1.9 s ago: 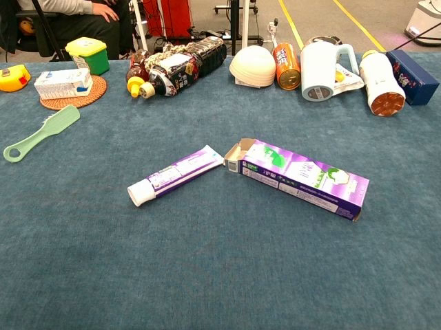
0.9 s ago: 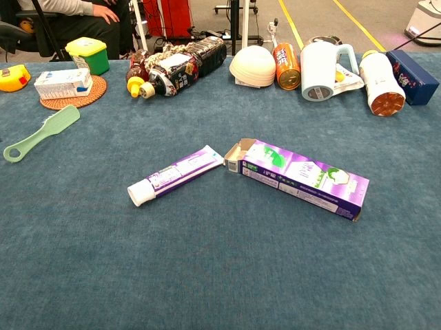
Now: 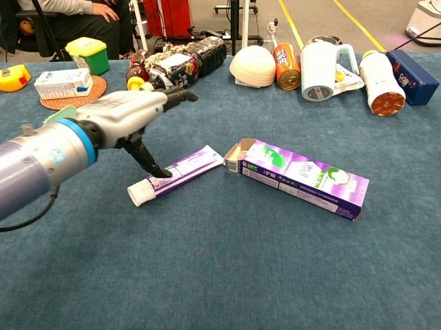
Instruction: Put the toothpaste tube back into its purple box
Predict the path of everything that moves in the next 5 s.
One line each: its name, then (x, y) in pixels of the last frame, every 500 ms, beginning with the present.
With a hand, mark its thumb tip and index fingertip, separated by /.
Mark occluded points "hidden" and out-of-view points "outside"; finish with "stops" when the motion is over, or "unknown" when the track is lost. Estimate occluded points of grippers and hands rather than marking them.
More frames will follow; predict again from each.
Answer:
purple toothpaste tube with white cap: (175, 175) (175, 175) (166, 175) (152, 175) (144, 175) (143, 175) (143, 175) (144, 174) (146, 172) (124, 144) (53, 86)
left robot hand: (171, 175)/(197, 98) (209, 181)/(232, 109) (196, 170)/(216, 100) (171, 156)/(184, 89) (122, 148)/(141, 84) (93, 153)/(142, 98) (110, 170)/(165, 132) (130, 181)/(179, 157) (136, 177)/(165, 161) (119, 153)/(133, 139) (50, 96)/(62, 77)

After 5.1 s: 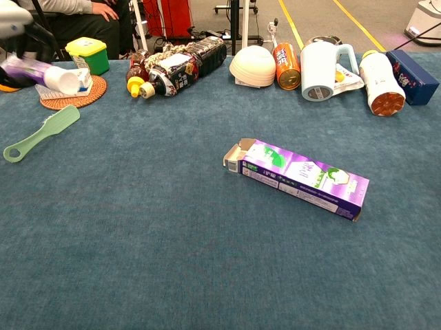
purple toothpaste tube with white cap: (34, 73) (3, 40) (0, 40) (0, 39) (0, 42) (0, 48) (11, 60) (66, 75) (127, 98) (143, 96) (152, 95)
purple toothpaste box: (300, 177) (300, 177) (300, 177) (303, 167) (304, 164) (300, 158) (281, 135) (260, 131) (256, 123) stops
left robot hand: (31, 82)/(43, 61) outside outside outside outside outside outside (62, 86)/(75, 63) (122, 108)/(133, 87) (140, 105)/(152, 85) (149, 104)/(160, 83)
right robot hand: outside (378, 206)/(320, 116) (317, 210)/(271, 127) (335, 189)/(299, 117) (329, 192)/(292, 126) (318, 187)/(293, 136) (298, 169)/(280, 111) (281, 164)/(256, 103) (275, 157)/(252, 95) stops

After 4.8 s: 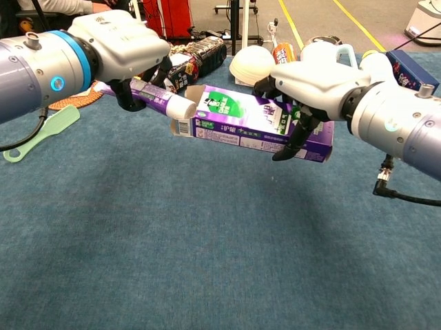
purple toothpaste tube with white cap: (147, 96) (160, 94) (178, 98) (191, 89) (187, 23) hidden hidden hidden hidden hidden hidden
purple toothpaste box: (256, 124) (254, 122) (252, 121) (260, 110) (268, 71) (318, 15) (310, 35) (306, 110) (304, 149) (304, 154) (304, 154)
left robot hand: (144, 105)/(155, 83) (157, 102)/(167, 82) (171, 109)/(179, 85) (178, 106)/(192, 77) outside outside outside outside outside outside outside
right robot hand: (274, 157)/(254, 96) (271, 157)/(252, 94) (268, 156)/(252, 93) (269, 146)/(258, 82) (274, 114)/(280, 45) (303, 50)/(332, 3) (308, 75)/(325, 7) (320, 142)/(306, 82) (321, 170)/(283, 108) (359, 129)/(316, 48) outside

